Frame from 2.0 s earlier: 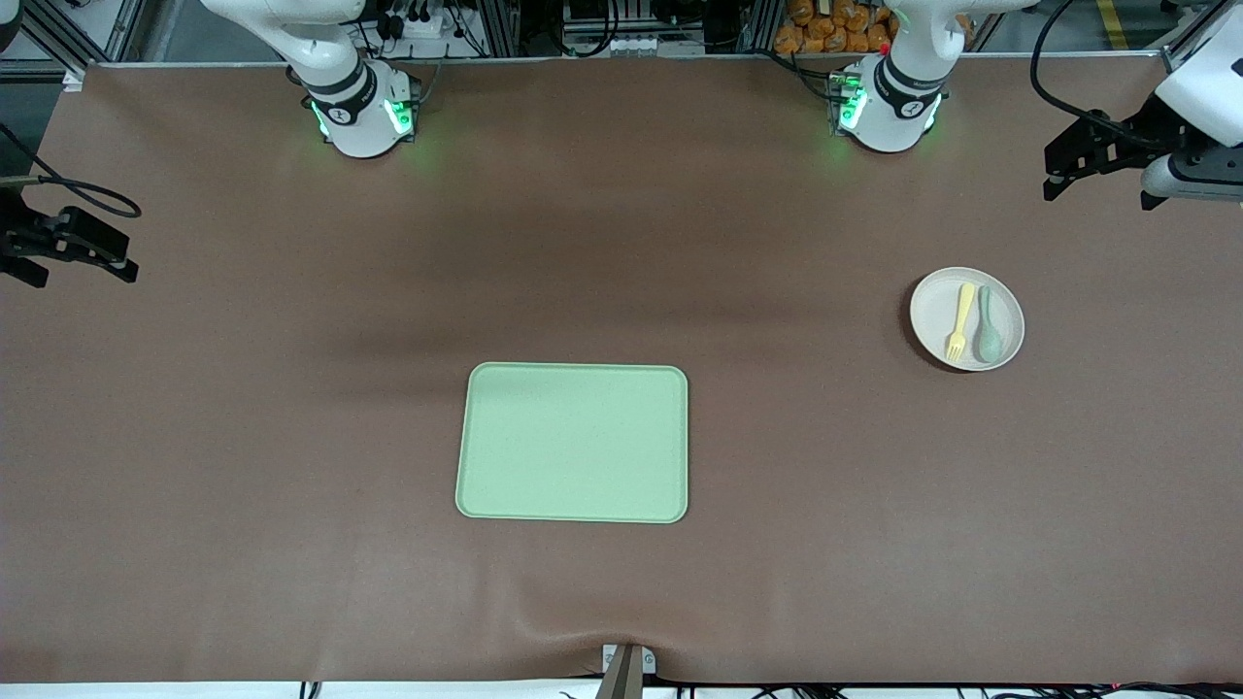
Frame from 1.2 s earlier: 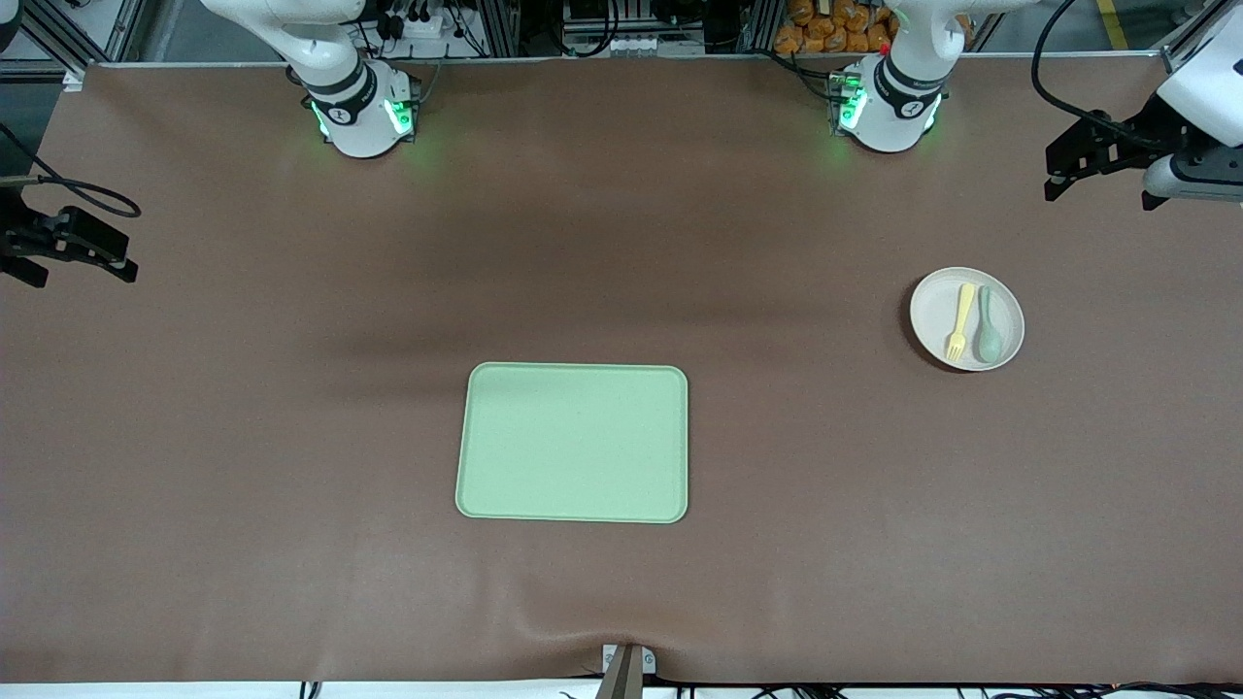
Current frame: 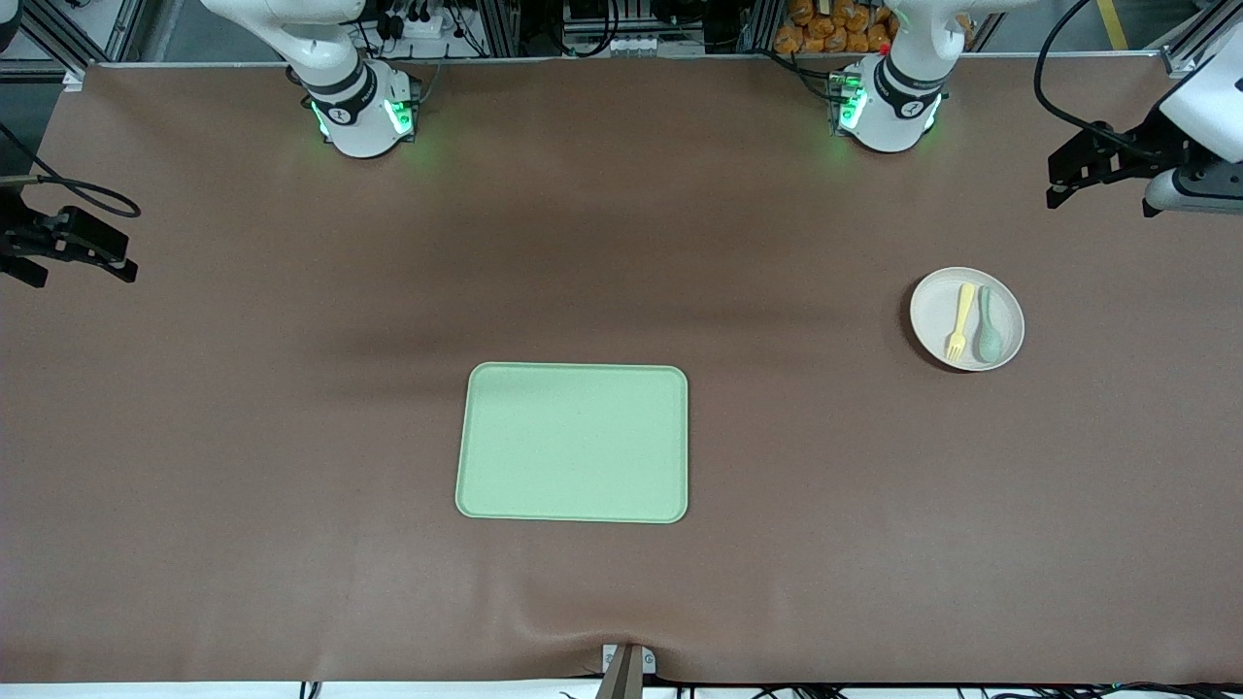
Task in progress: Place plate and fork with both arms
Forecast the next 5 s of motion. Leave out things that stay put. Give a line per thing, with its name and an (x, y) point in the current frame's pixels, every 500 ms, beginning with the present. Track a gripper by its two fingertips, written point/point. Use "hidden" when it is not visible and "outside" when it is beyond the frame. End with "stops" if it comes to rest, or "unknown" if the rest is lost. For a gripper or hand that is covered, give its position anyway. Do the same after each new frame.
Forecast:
robot's left gripper: (1052, 202)/(1141, 209) (1086, 225)/(1170, 227) (1119, 246)/(1197, 246) (1122, 277)/(1186, 274) (1055, 306)/(1108, 303) (1017, 320)/(1063, 317) (1010, 324)/(1054, 322) (1016, 324)/(1059, 323) (1013, 322)/(1055, 327) (1007, 322)/(1049, 328) (1008, 326)/(1029, 329)

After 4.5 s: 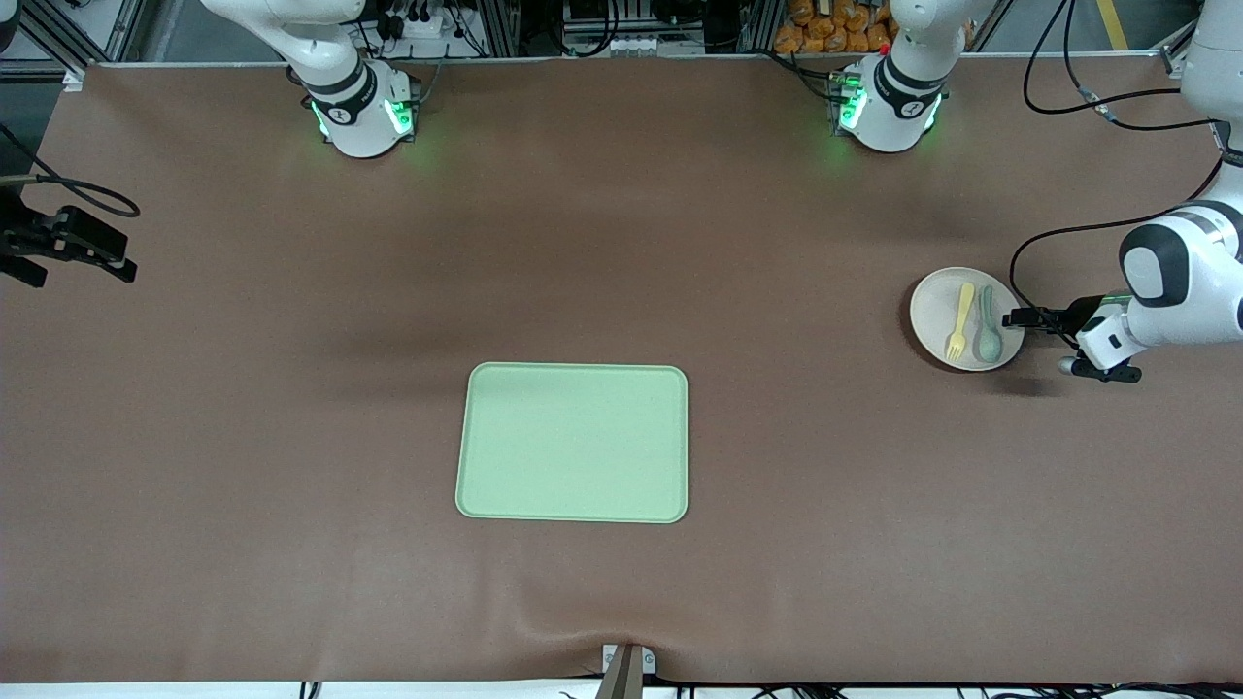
round beige plate: (967, 318) (967, 329) (966, 339) (964, 350) (941, 371) (868, 394) (774, 408) (680, 418) (616, 412) (619, 419) (618, 429)
yellow fork: (961, 322) (960, 333) (959, 343) (956, 354) (932, 375) (859, 398) (767, 412) (674, 422) (610, 416) (614, 423) (614, 432)
pale green spoon: (989, 326) (989, 336) (989, 346) (988, 356) (966, 375) (894, 397) (802, 411) (709, 421) (643, 416) (647, 423) (647, 431)
robot's left gripper: (1007, 322)/(1048, 328) (1008, 326)/(1028, 329) (1015, 329)/(1017, 329) (1018, 353)/(1020, 353) (1002, 372)/(1004, 372) (925, 394)/(927, 394) (829, 412)/(831, 412) (724, 426)/(726, 427) (669, 412)/(671, 413) (671, 418)/(673, 419) (669, 427)/(672, 427)
robot's right gripper: (46, 279)/(130, 274) (46, 279)/(130, 275) (46, 279)/(130, 275) (47, 279)/(130, 275) (47, 279)/(131, 275) (46, 279)/(130, 275) (44, 279)/(127, 275) (48, 280)/(131, 275) (75, 298)/(152, 294) (99, 314)/(172, 308) (126, 350)/(195, 344)

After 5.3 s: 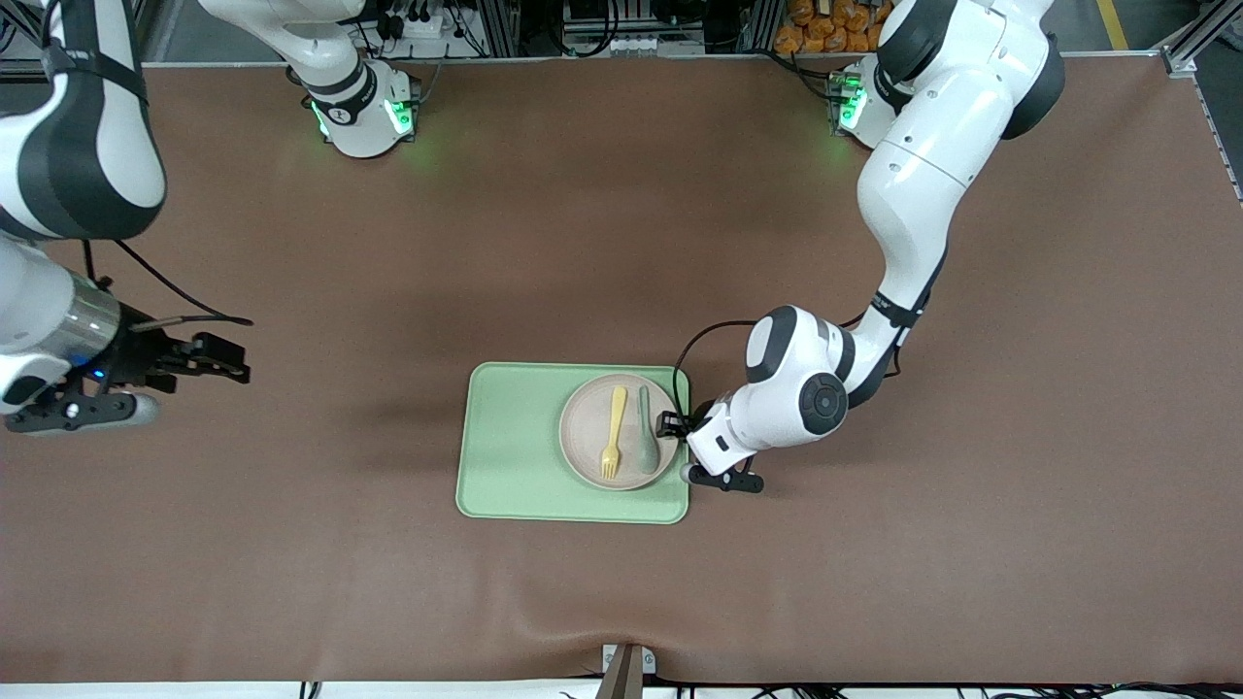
robot's left gripper: (659, 431)/(681, 435) (680, 449)/(731, 457) (815, 440)/(875, 445) (947, 365)/(1021, 365) (1022, 286)/(1103, 284) (1027, 240)/(1110, 244) (1046, 209)/(1133, 215) (1045, 209)/(1132, 214) (1054, 212)/(1140, 216) stops
robot's right gripper: (173, 384)/(242, 375) (270, 425)/(335, 413) (444, 448)/(505, 436) (529, 443)/(584, 435) (573, 435)/(617, 427) (570, 432)/(609, 426) (583, 424)/(618, 419) (589, 421)/(618, 418) (594, 421)/(623, 417) (602, 419)/(624, 416) (607, 418)/(618, 417)

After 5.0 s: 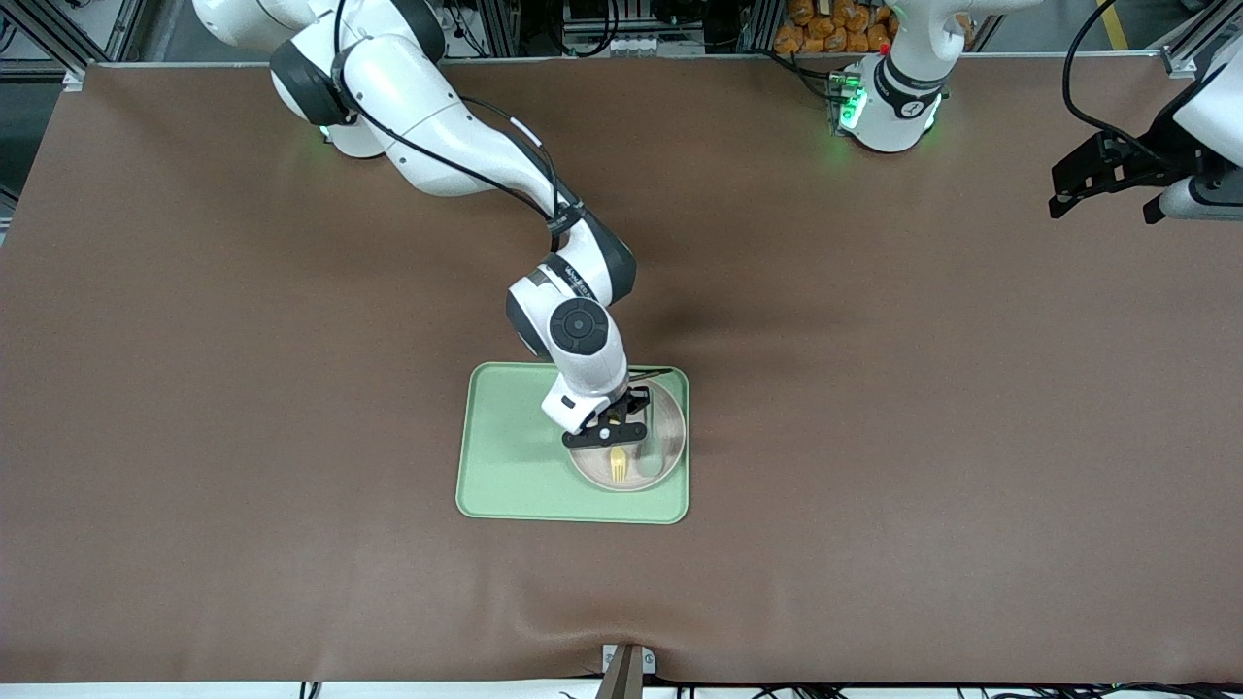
yellow fork: (620, 435) (621, 437) (569, 450) (545, 447) (529, 445) stops
robot's right gripper: (607, 418)/(618, 417) (611, 416)/(622, 415) (558, 431)/(570, 431) (533, 428)/(544, 428) (520, 426)/(531, 426) (501, 426)/(546, 424) (444, 436)/(500, 438) (329, 430)/(390, 433) (202, 403)/(267, 408) (102, 338)/(175, 342) (117, 273)/(189, 275)

